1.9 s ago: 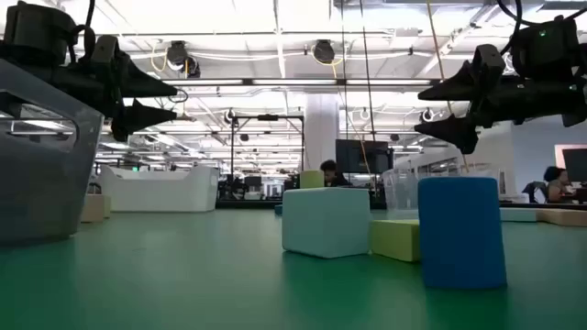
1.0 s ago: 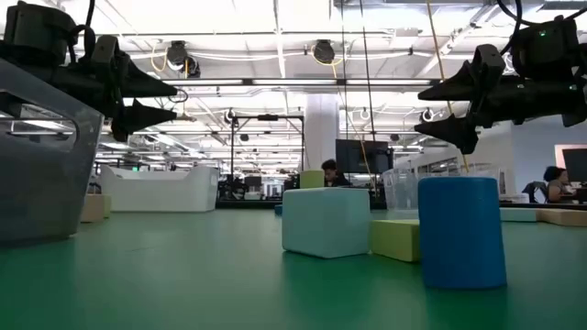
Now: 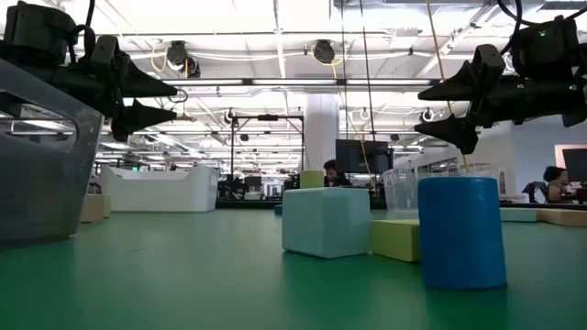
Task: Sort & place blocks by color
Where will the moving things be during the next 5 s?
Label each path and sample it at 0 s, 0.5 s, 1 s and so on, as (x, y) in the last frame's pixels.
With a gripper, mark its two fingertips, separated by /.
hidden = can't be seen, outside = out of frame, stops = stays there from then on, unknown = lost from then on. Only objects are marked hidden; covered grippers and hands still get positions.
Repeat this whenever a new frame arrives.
robot's left gripper: (178, 114)/(178, 91) (178, 114)/(178, 91) (179, 108)/(178, 85) (173, 57)/(165, 25) (186, 50)/(183, 17) (191, 73)/(199, 48) (169, 103)/(183, 82) (128, 140)/(153, 130) (92, 164)/(116, 168) (71, 188)/(101, 193) (67, 220)/(101, 222)

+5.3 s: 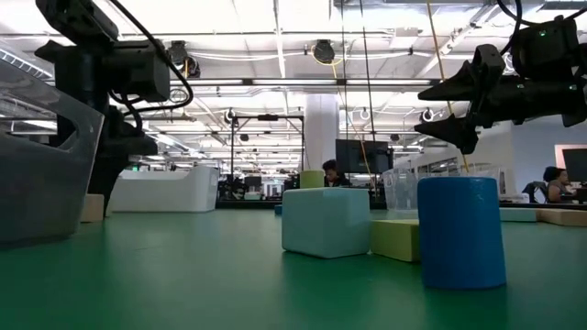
small green block: (99, 206) (117, 171) (165, 130) (197, 102) (166, 143) hidden hidden hidden hidden hidden hidden
robot's left gripper: (74, 220)/(90, 221) (137, 182)/(150, 179) (226, 94)/(236, 88) (202, 107)/(213, 105) (163, 152)/(176, 152) (156, 172)/(176, 171) (174, 161)/(198, 157) (238, 117)/(258, 103) (269, 78)/(285, 55) (269, 75)/(285, 52) (263, 58)/(278, 32)
robot's right gripper: (421, 105)/(419, 133) (421, 105)/(419, 133) (422, 103)/(419, 133) (418, 102)/(420, 136) (415, 100)/(420, 135) (418, 109)/(425, 143) (422, 83)/(423, 118) outside/(424, 25) (397, 51)/(407, 81) (430, 106)/(436, 131) (456, 185)/(461, 183)

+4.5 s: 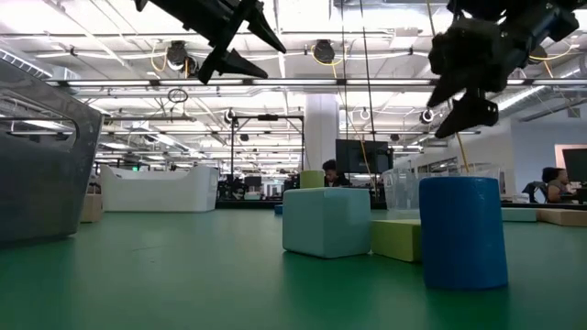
long tan wooden block: (565, 217) (565, 217) (565, 217) (550, 217) (504, 171) (452, 114) (451, 134) (461, 165) hidden hidden hidden
flat light blue block: (511, 214) (513, 214) (515, 214) (524, 216) stops
robot's left gripper: (269, 75)/(285, 52) (263, 58)/(278, 32) (256, 50)/(269, 23) (257, 46)/(270, 18) (249, 62)/(264, 36) (247, 65)/(262, 41) (241, 69)/(258, 50) (239, 75)/(257, 56) (157, 131)/(171, 118) (101, 134)/(87, 124) (47, 194)/(30, 201)
robot's right gripper: (430, 106)/(436, 131) (456, 185)/(461, 183) (465, 215)/(472, 207) (468, 215)/(471, 212) (427, 142)/(433, 147) (417, 76)/(426, 78) (431, 107)/(442, 106) (435, 145)/(446, 144) (423, 142)/(440, 142) (406, 128)/(426, 133) (396, 116)/(413, 123)

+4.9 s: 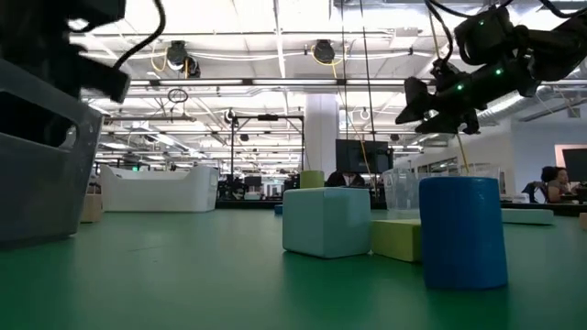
short tan wooden block: (86, 208) (85, 208) (107, 191) (221, 105) (285, 82) (287, 94) (291, 97) (296, 90) (309, 104) (360, 131) (407, 141)
robot's left gripper: (51, 179)/(32, 185) (52, 225)/(45, 231) (68, 215)/(67, 216) (219, 119)/(224, 116) (284, 96)/(291, 92) (289, 110)/(296, 106) (290, 106)/(298, 103) (293, 102)/(300, 98) (291, 100)/(306, 92) (287, 106)/(303, 97) (279, 124)/(296, 119)
robot's right gripper: (396, 117)/(414, 124) (394, 115)/(412, 123) (387, 109)/(401, 127) (375, 93)/(388, 118) (340, 68)/(352, 95) (299, 80)/(314, 108) (293, 70)/(306, 100) (296, 75)/(304, 94) (299, 82)/(305, 95) (356, 110)/(363, 117) (421, 142)/(431, 143)

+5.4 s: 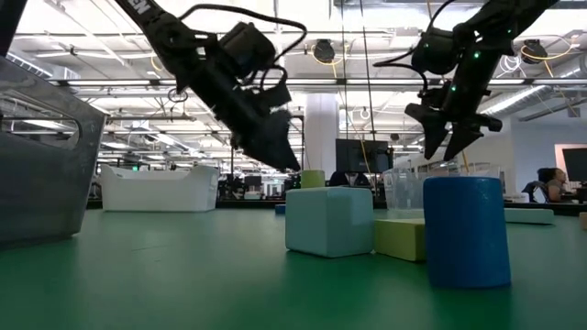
flat dark blue block: (292, 210) (292, 210) (292, 210) (292, 210) hidden (300, 146) (293, 75) (198, 63) (32, 0) hidden hidden
robot's left gripper: (286, 168)/(298, 169) (282, 181)/(288, 187) (289, 190)/(290, 197) (297, 206)/(295, 214) (290, 211)/(290, 213) (304, 139)/(308, 138) (300, 80)/(304, 77) (224, 69)/(219, 56) outside outside outside
robot's right gripper: (426, 153)/(443, 154) (415, 148)/(434, 149) (408, 142)/(427, 145) (409, 143)/(428, 145) (409, 143)/(428, 145) (407, 142)/(426, 145) (402, 139)/(420, 143) stops

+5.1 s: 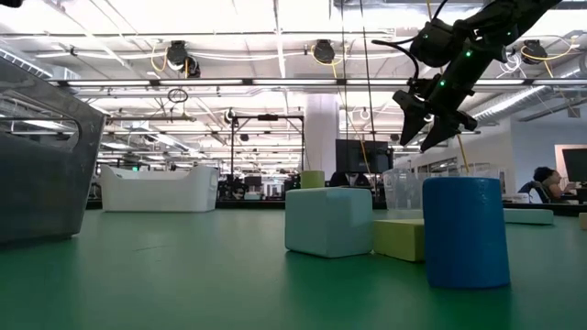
flat light blue block: (526, 216) (526, 216) (526, 216) (526, 216) (526, 216) (526, 216) (526, 216) (516, 199) (507, 182) (427, 52) hidden
robot's left gripper: outside (66, 64)/(52, 21) (223, 82)/(222, 73) (266, 75)/(273, 68) (263, 79)/(270, 72) (261, 81)/(270, 73) (261, 76)/(269, 66) (260, 74)/(268, 62) (259, 74)/(267, 62) (285, 45)/(296, 25) (284, 46)/(296, 25)
robot's right gripper: (402, 139)/(420, 143) (393, 131)/(411, 136) (391, 129)/(409, 134) (398, 138)/(416, 145) (414, 131)/(426, 147) (480, 155)/(495, 167) (507, 202)/(521, 205) (514, 227)/(522, 224) (491, 178)/(498, 183) (407, 38)/(409, 55) outside

